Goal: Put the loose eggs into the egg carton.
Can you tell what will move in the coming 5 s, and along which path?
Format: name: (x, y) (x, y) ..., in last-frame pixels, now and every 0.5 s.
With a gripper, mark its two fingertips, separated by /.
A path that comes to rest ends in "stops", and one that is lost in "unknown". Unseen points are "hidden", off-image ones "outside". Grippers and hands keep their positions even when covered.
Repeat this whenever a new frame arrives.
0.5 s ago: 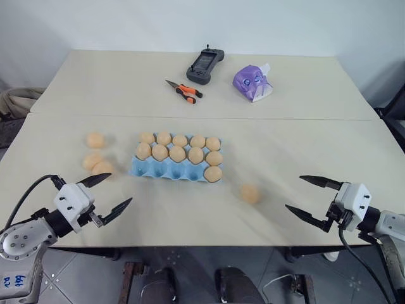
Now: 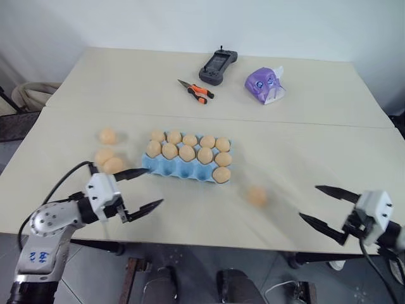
brown egg: (258, 196) (244, 186) (230, 176) (202, 163) (192, 171) (192, 172) (197, 172) stops
brown egg: (114, 167) (109, 168) (104, 169) (102, 169) (100, 170) (100, 171) (106, 168) (113, 168) (140, 156) (182, 160) (181, 163)
brown egg: (105, 158) (100, 159) (95, 160) (92, 160) (91, 161) (91, 162) (97, 160) (95, 153) hidden (96, 149) (96, 148)
brown egg: (108, 137) (103, 138) (97, 140) (95, 140) (93, 140) (93, 141) (100, 139) (102, 138) stops
blue egg carton: (187, 158) (182, 159) (178, 159) (176, 158) (174, 158) (174, 159) (180, 158) stops
left gripper: (150, 170)/(164, 199) (144, 172)/(159, 200) (138, 174)/(155, 201) (125, 178)/(144, 200) (113, 180)/(136, 201) (76, 190)/(106, 201) (92, 153)/(121, 162) (105, 159)/(129, 166) (134, 147)/(152, 156) (179, 151)/(192, 163) (128, 151)/(150, 164)
right gripper: (315, 186)/(298, 213) (278, 176)/(265, 199) (241, 165)/(232, 185) (194, 153)/(189, 170) (189, 153)/(178, 180) (257, 169)/(247, 199) (252, 170)/(242, 199) (252, 167)/(241, 195) (251, 166)/(239, 194) (261, 170)/(248, 196) (247, 170)/(238, 201)

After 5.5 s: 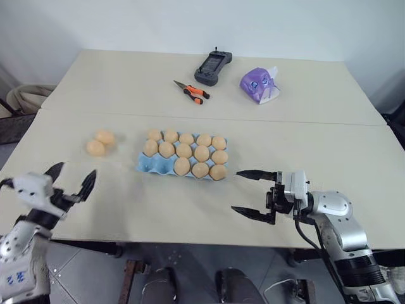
brown egg: (96, 148) (96, 148) (95, 149) (103, 148) (164, 158) (167, 161) stops
brown egg: (105, 138) (104, 139) (103, 139) (103, 139) (104, 140) (98, 144) (100, 144) (100, 143) (100, 142) (104, 143) (144, 153)
left gripper: (65, 162)/(96, 169) (73, 144)/(103, 149) (84, 143)/(112, 144) (96, 142)/(115, 147) (159, 148)/(173, 161) (134, 149)/(155, 166) (53, 164)/(86, 166) (74, 148)/(103, 149) (92, 134)/(118, 135) (98, 136)/(117, 137) (144, 143)/(156, 152)
right gripper: (235, 174)/(230, 206) (237, 172)/(230, 203) (239, 174)/(231, 205) (240, 174)/(232, 203) (243, 173)/(234, 202) (246, 174)/(236, 202) (244, 172)/(234, 200) (244, 170)/(234, 199) (244, 168)/(234, 197) (244, 170)/(234, 198) (247, 172)/(236, 200)

